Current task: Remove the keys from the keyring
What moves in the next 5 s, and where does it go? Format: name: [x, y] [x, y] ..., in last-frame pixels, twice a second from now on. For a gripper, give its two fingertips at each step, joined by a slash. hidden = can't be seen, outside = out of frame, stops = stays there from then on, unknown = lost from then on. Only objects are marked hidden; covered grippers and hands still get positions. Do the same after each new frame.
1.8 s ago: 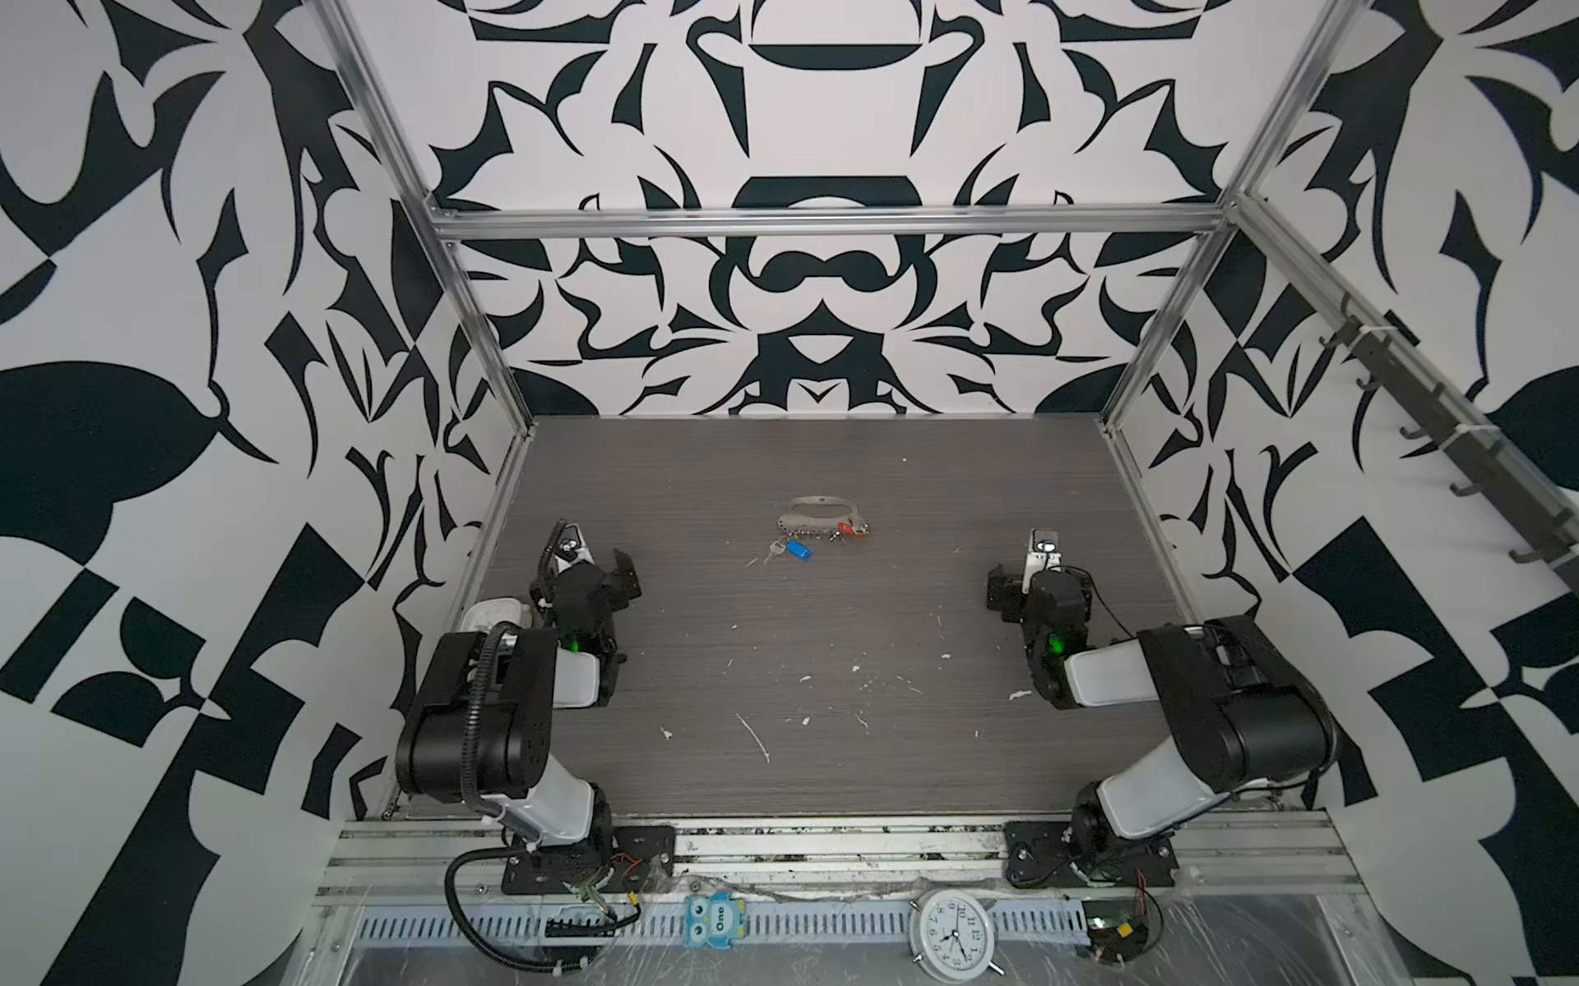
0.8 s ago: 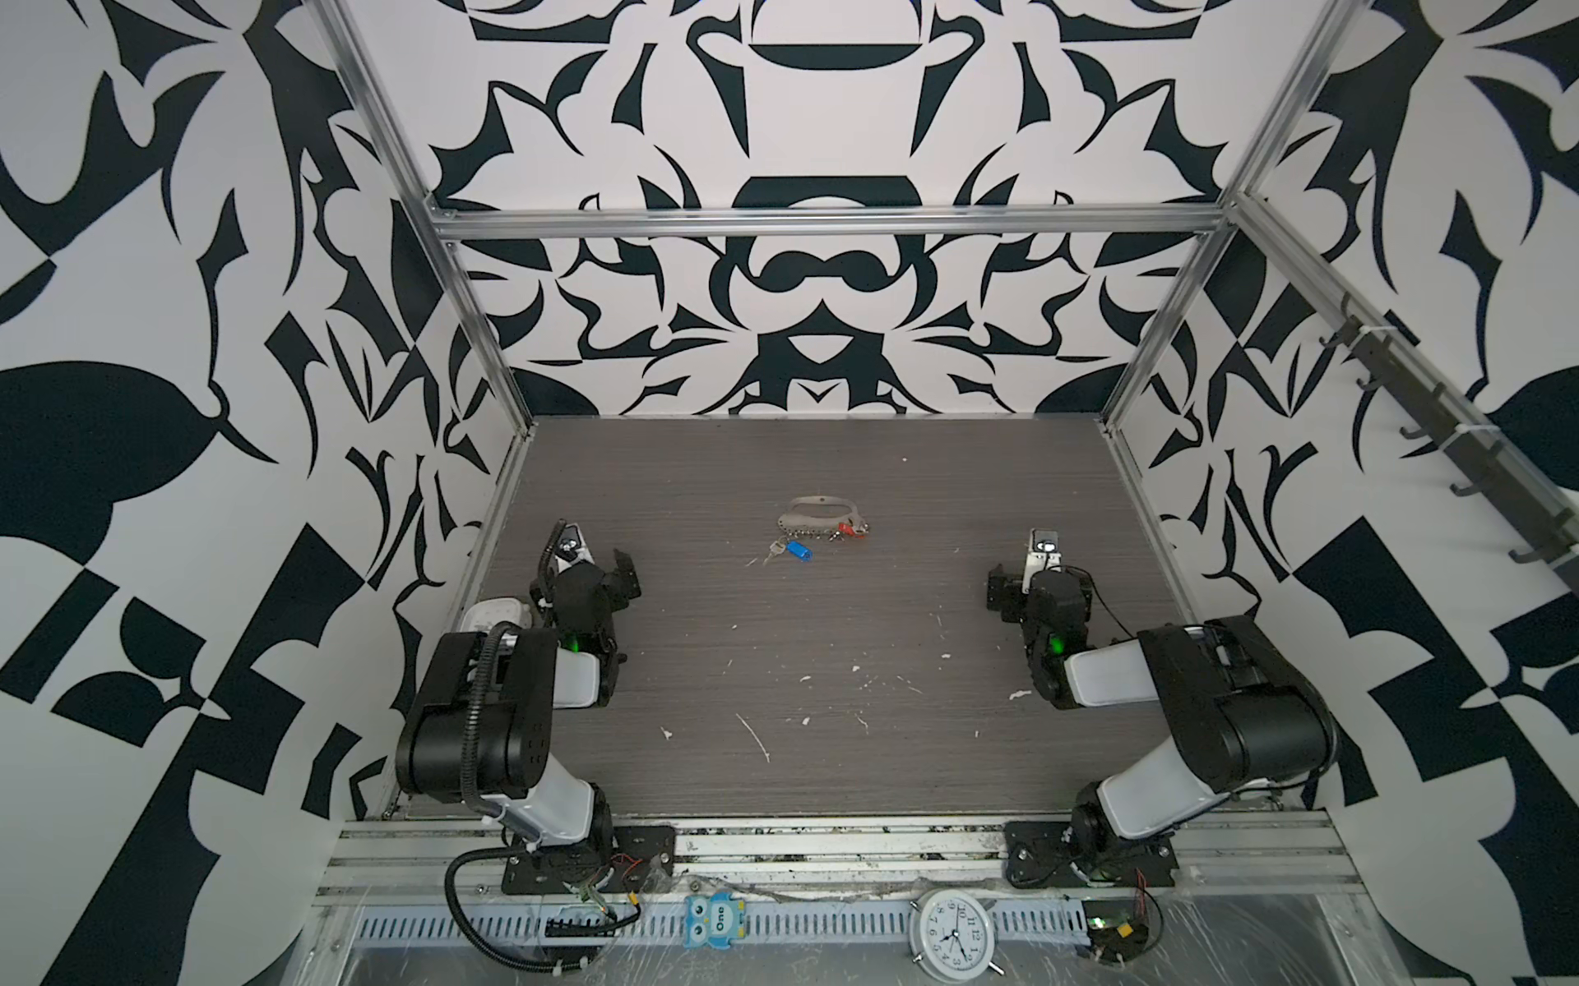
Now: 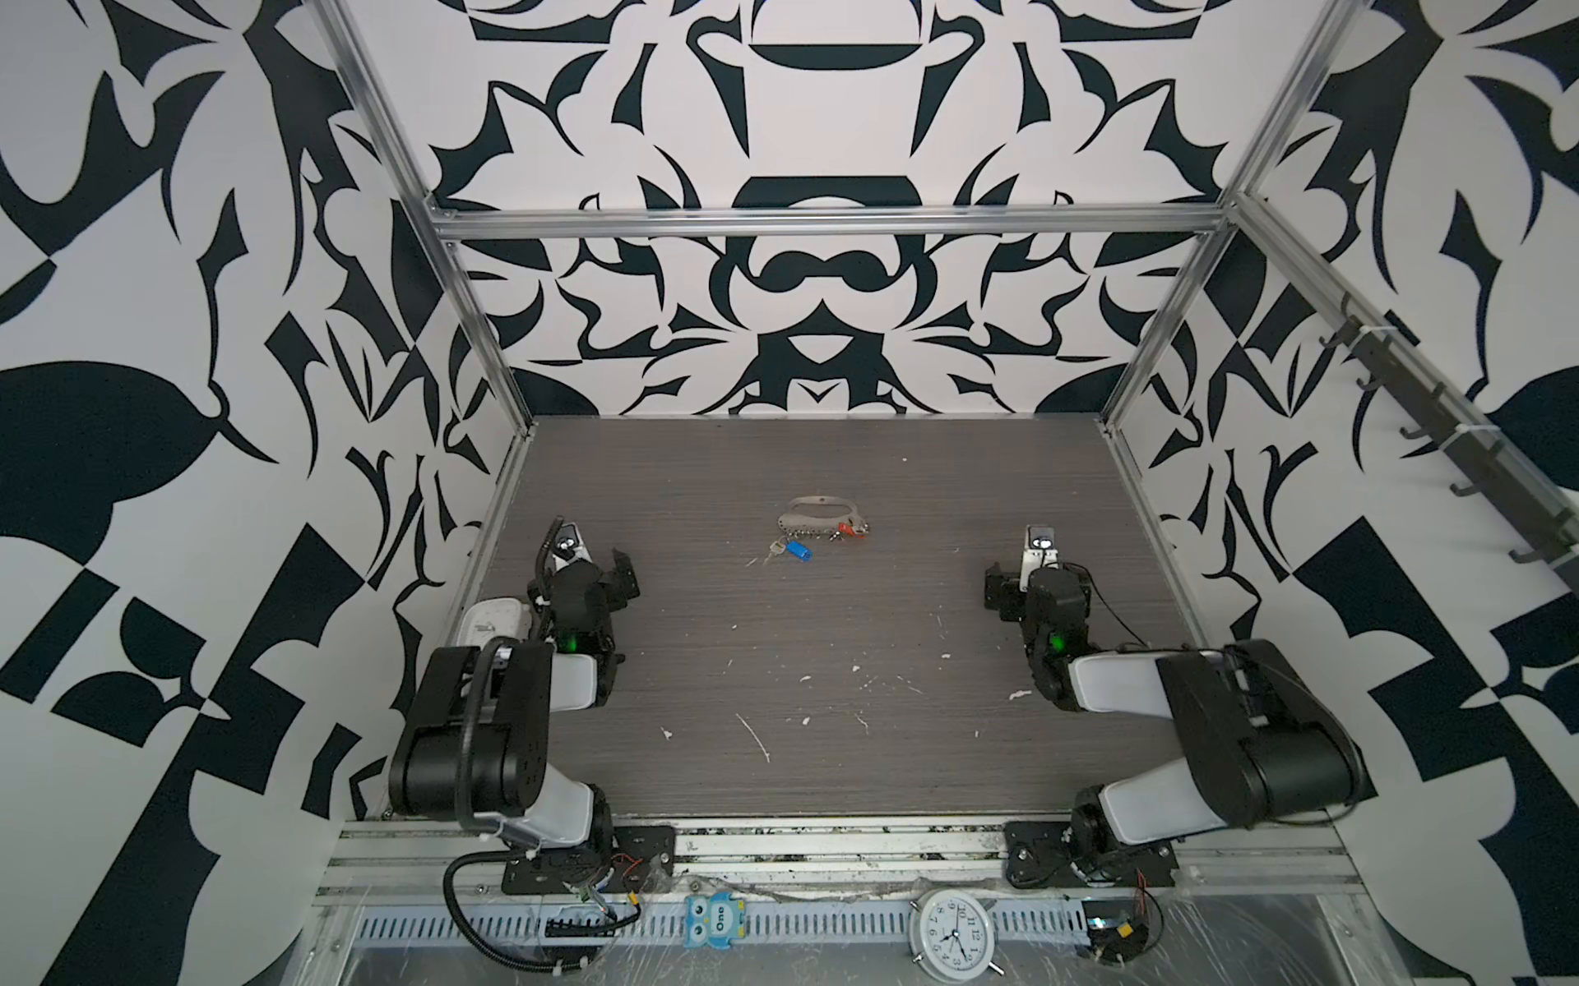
large metal keyring holder: [822, 518] [822, 518] [822, 518] [822, 518] [818, 518] [818, 518] [819, 518] [819, 520] [831, 540] [844, 559] [843, 572]
blue-capped key: [794, 550] [794, 550] [794, 550] [794, 550] [794, 550] [796, 550] [797, 550] [797, 552] [814, 586] [832, 620] [834, 635]
robot's left gripper: [548, 569]/[609, 551] [515, 524]/[567, 481] [546, 569]/[563, 515] [637, 562]/[653, 529] [737, 522]/[760, 511] [768, 530]/[793, 527] [767, 531]/[794, 528] [767, 535]/[795, 532] [777, 540]/[804, 535] [795, 532]/[813, 530] [792, 527]/[803, 530]
robot's right gripper: [997, 566]/[1061, 567] [987, 512]/[1048, 529] [915, 521]/[957, 530] [866, 518]/[891, 521] [861, 513]/[883, 517] [861, 518]/[884, 523] [853, 523]/[873, 526] [860, 523]/[861, 523] [856, 519]/[856, 519] [839, 517]/[840, 517] [832, 528]/[832, 527]

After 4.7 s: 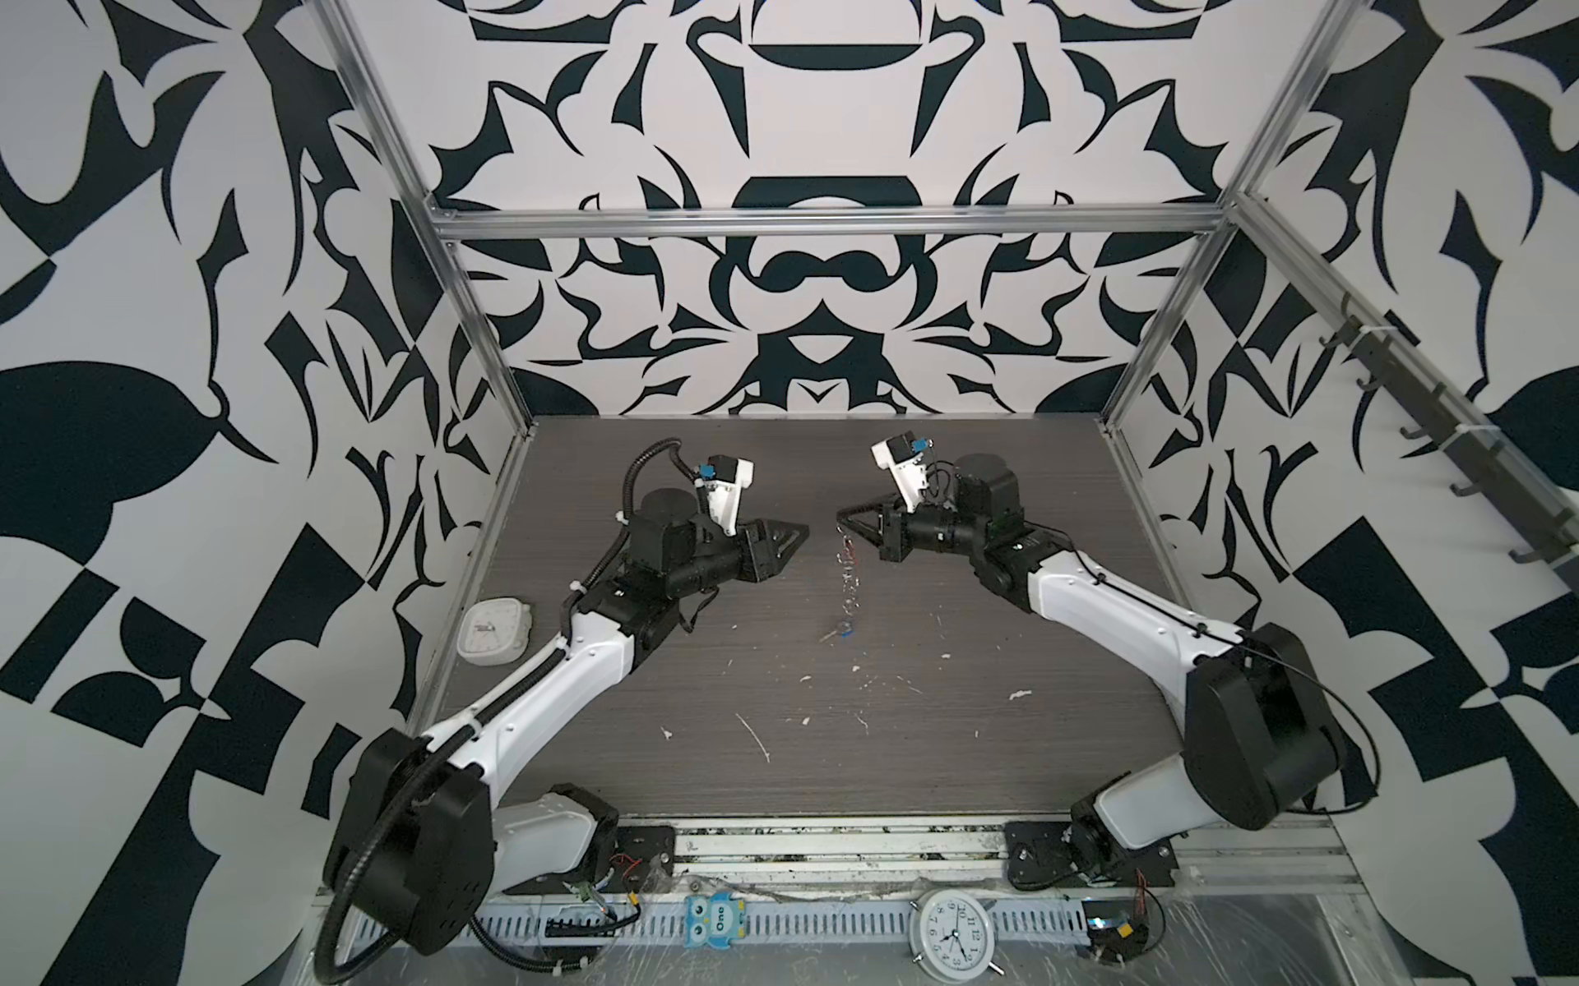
large metal keyring holder: [849, 567] [839, 575] [829, 583] [821, 591] [816, 599] [811, 608] [812, 617] [817, 626] [822, 635] stops
blue-capped key: [839, 634] [831, 636] [823, 639] [817, 645] [817, 665] [817, 685] [819, 697] [823, 704] [827, 712] [822, 687] [823, 694]
red-tagged key: [846, 545] [837, 553] [829, 561] [821, 568] [816, 572] [811, 575] [812, 585] [817, 598] [822, 611] [828, 616] [831, 626]
robot's left gripper: [789, 528]/[807, 529] [798, 542]/[805, 544] [806, 542]/[811, 546] [807, 545]/[811, 549] [811, 548]/[812, 549] [802, 551]/[802, 552] [788, 548]/[789, 549] [799, 565]/[800, 565] [810, 589]/[811, 590] [812, 595]/[813, 596] [819, 607]/[820, 608]
robot's right gripper: [837, 518]/[838, 517] [829, 527]/[830, 527] [821, 530]/[821, 530] [810, 539]/[810, 538] [809, 537]/[809, 537] [808, 541]/[808, 532] [856, 530]/[868, 512] [840, 572]/[846, 545] [845, 588]/[848, 561] [836, 612]/[836, 587] [830, 608]/[828, 593]

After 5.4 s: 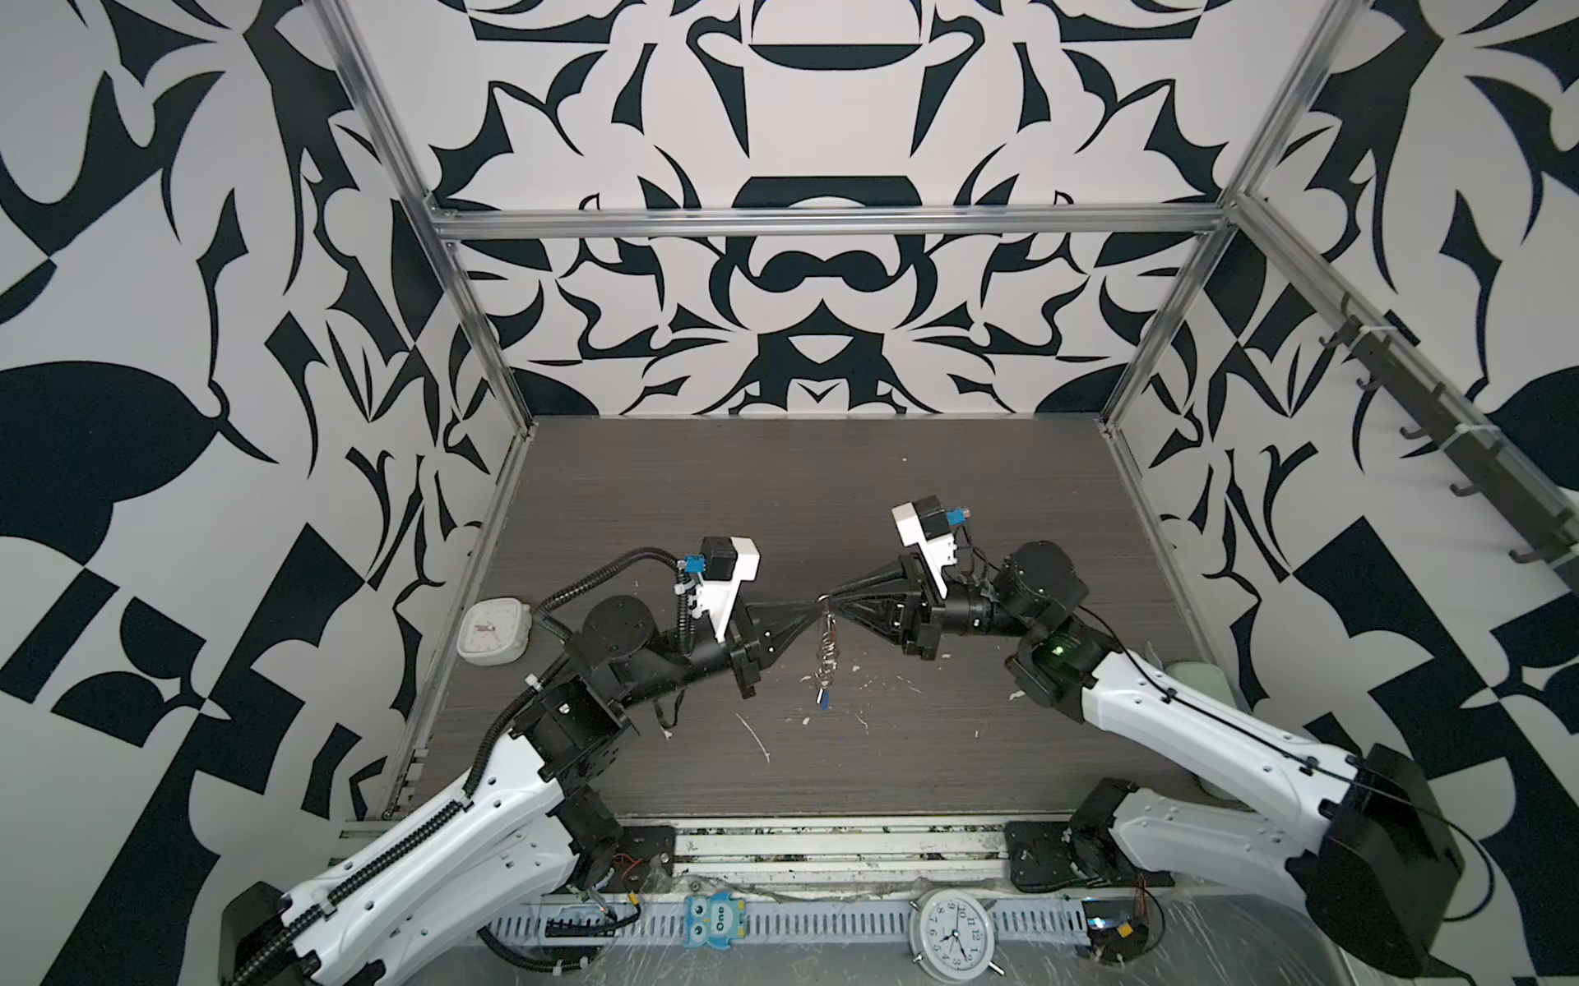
blue-capped key: [819, 700] [817, 700] [819, 722] [807, 704] [798, 689] [801, 686] [784, 687] [823, 684] [824, 694] [821, 709] [820, 718]

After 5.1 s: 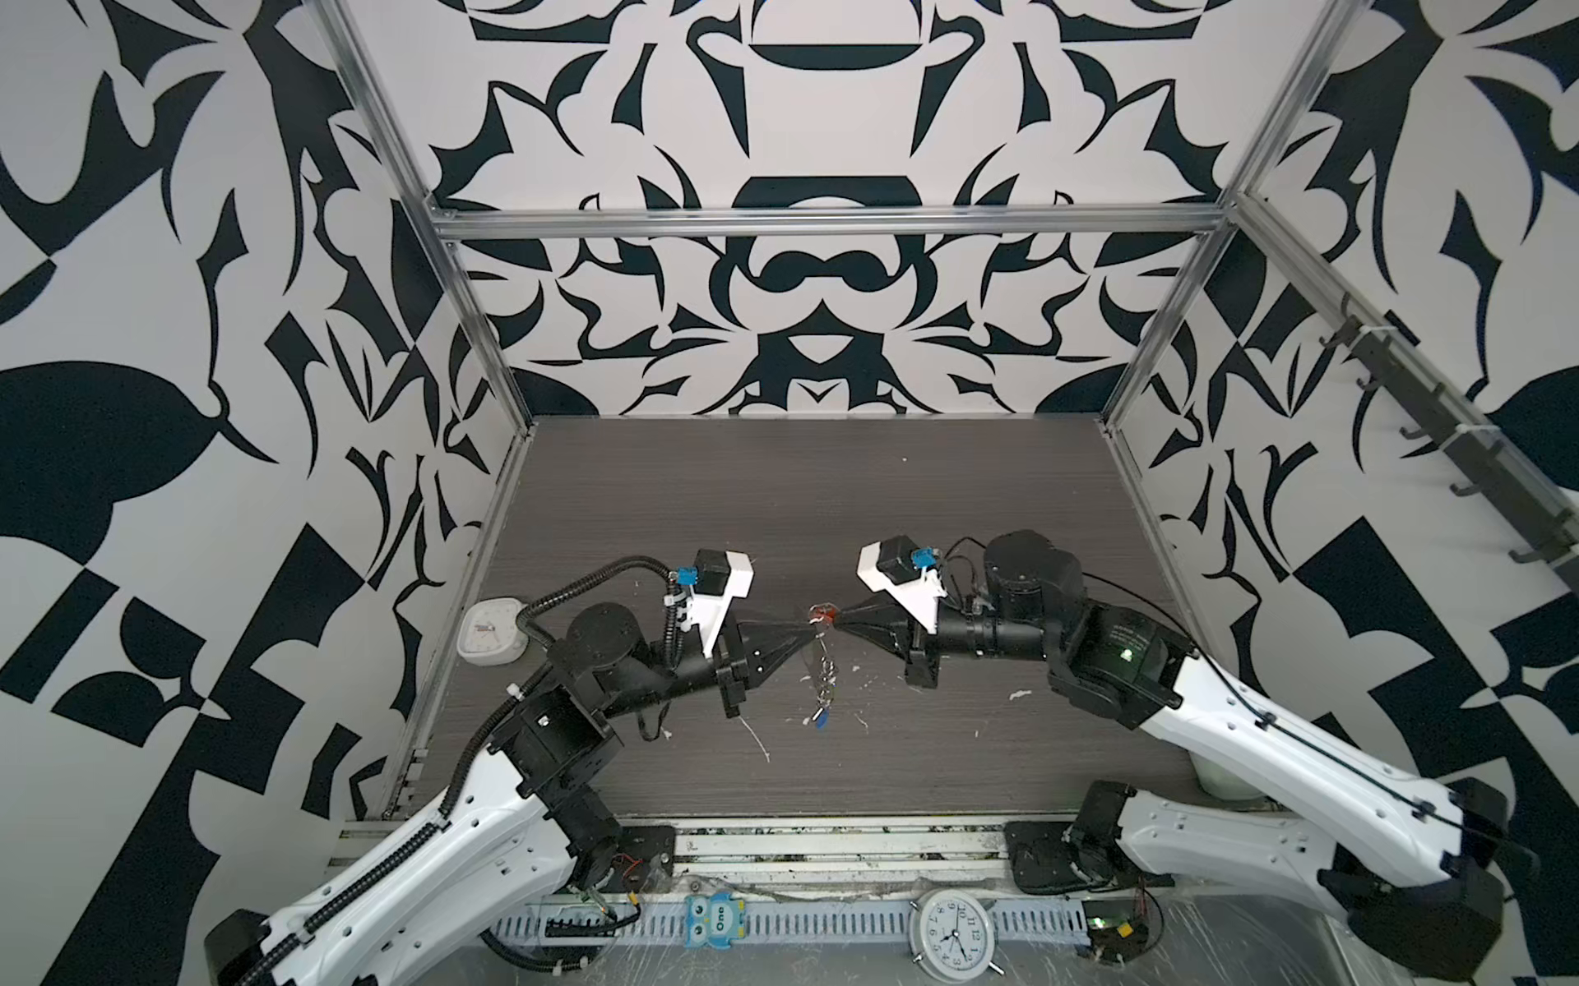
blue-capped key: [819, 720] [816, 733] [820, 736] [814, 732] [822, 722] [819, 725] [808, 731] [795, 743] [814, 724] [804, 756] [810, 745]
red-tagged key: [822, 614] [825, 630] [826, 636] [822, 636] [819, 641] [822, 646] [815, 648] [816, 648] [820, 660] [836, 674] [841, 675]
robot's right gripper: [836, 620]/[836, 619] [836, 627]/[836, 626] [830, 634]/[830, 633] [821, 640]/[821, 639] [845, 640]/[851, 601] [821, 618]/[823, 583] [812, 629]/[813, 608] [807, 627]/[807, 617] [809, 631]/[809, 630] [823, 652]/[823, 650] [825, 653]/[825, 651]

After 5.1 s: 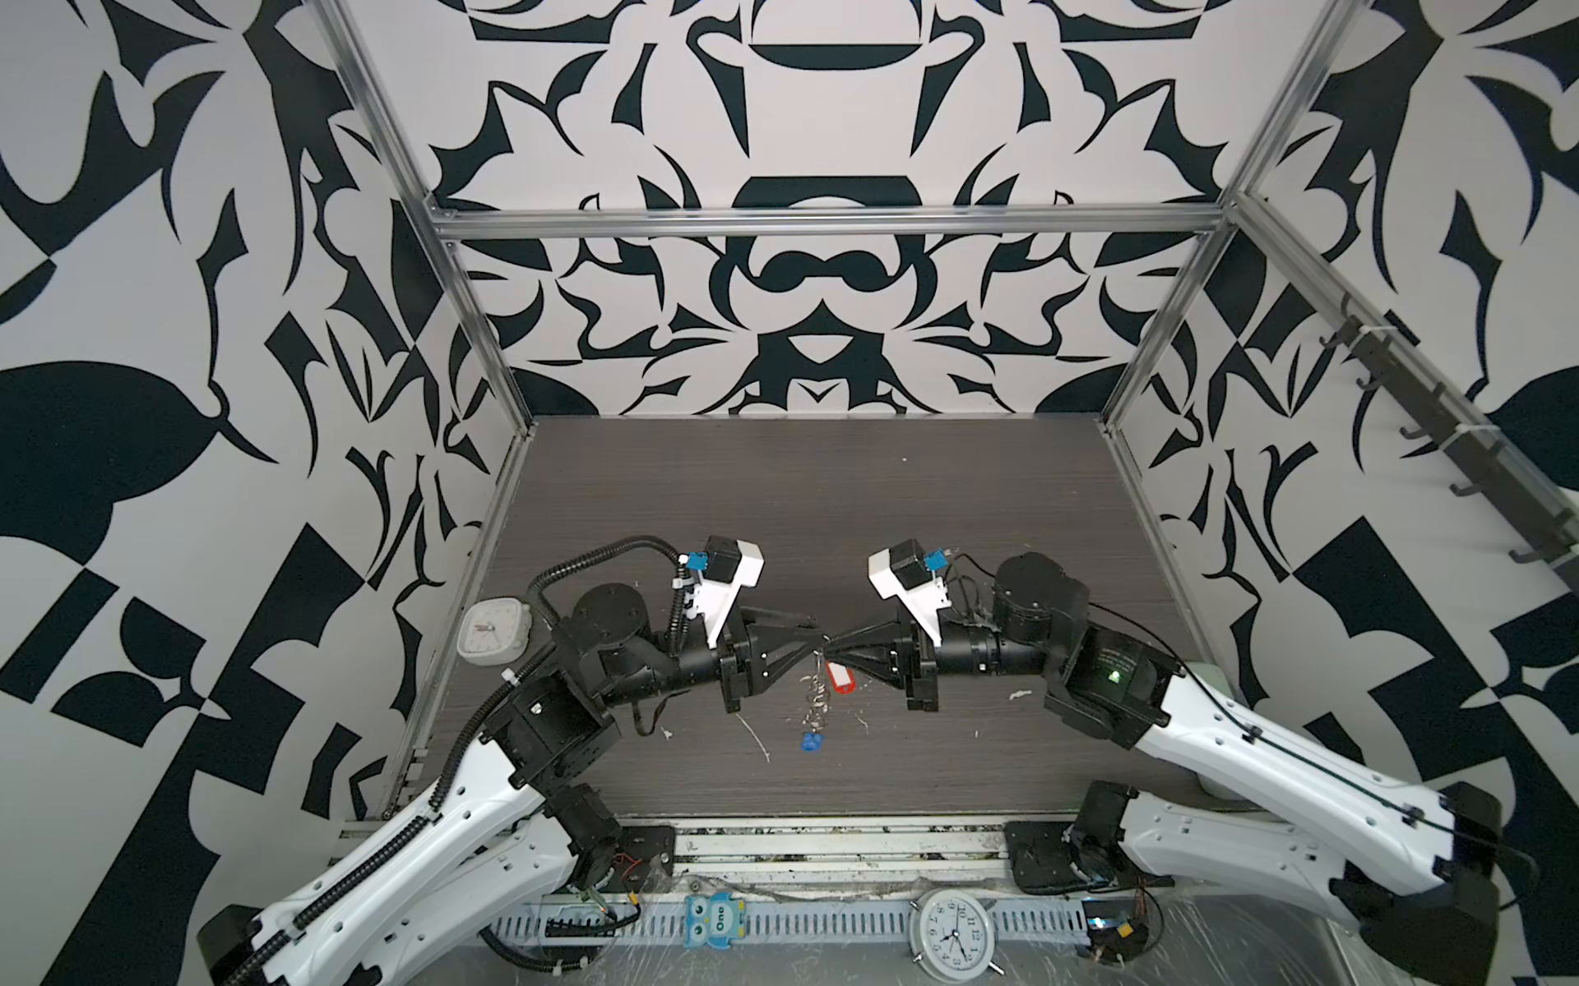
red-tagged key: [841, 675] [844, 673] [831, 654] [821, 644] [819, 648] [817, 649] [812, 654] stops
robot's right gripper: [825, 653]/[825, 651] [826, 649]/[826, 647] [839, 647]/[842, 612] [821, 660]/[823, 624] [820, 646]/[820, 645] [810, 658]/[810, 657] [824, 671]/[827, 631] [812, 652]/[814, 618] [812, 649]/[812, 628] stops

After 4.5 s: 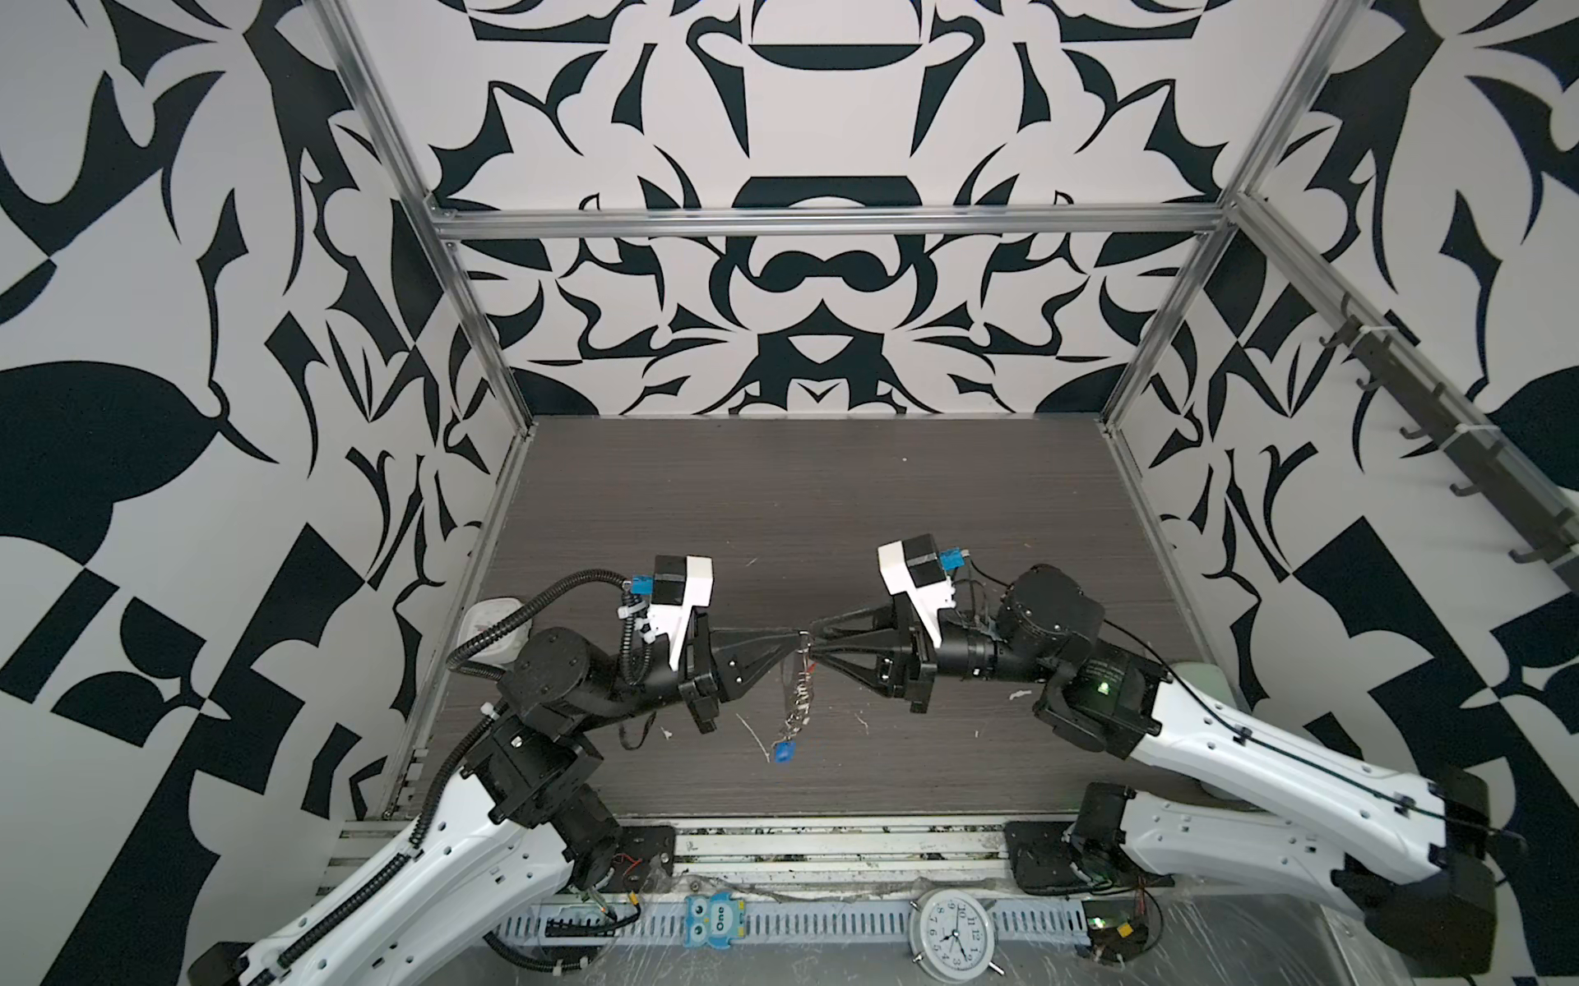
large metal keyring holder: [797, 683] [797, 683] [798, 682] [800, 680] [814, 684] [832, 699] [826, 701] [824, 695] [815, 693] [791, 680] [786, 682]
blue-capped key: [782, 752] [784, 755] [786, 754] [790, 748] [807, 734] [834, 754] [821, 760] [816, 755] [803, 757] [787, 742] [775, 759]
robot's right gripper: [810, 652]/[810, 630] [805, 648]/[805, 629] [808, 645]/[808, 625] [802, 640]/[802, 635] [814, 652]/[814, 651] [825, 664]/[825, 663] [826, 665]/[826, 664] [824, 657]/[824, 656] [818, 652]/[819, 651] [828, 657]/[835, 612] [816, 664]/[818, 624]

